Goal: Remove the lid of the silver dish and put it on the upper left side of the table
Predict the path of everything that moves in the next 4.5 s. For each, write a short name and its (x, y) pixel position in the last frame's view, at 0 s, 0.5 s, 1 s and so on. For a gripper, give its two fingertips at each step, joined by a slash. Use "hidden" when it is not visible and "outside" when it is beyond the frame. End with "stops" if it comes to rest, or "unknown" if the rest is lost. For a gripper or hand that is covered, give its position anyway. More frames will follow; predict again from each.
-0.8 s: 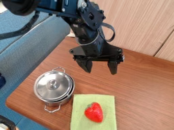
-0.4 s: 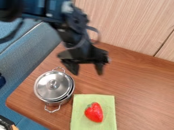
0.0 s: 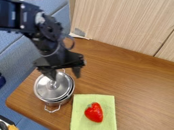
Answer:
silver pot lid: (53, 86) (53, 86) (53, 86) (53, 86) (54, 85) (57, 82) (79, 65) (99, 49) (98, 52) (97, 58)
black robot gripper: (54, 80)/(78, 78) (40, 85)/(65, 83) (40, 85)/(64, 83) (42, 89)/(65, 85) (49, 86)/(61, 84) (54, 82)/(60, 80) (76, 67)/(83, 65) (96, 53)/(104, 51) (95, 55)/(102, 54) (94, 60)/(102, 59)

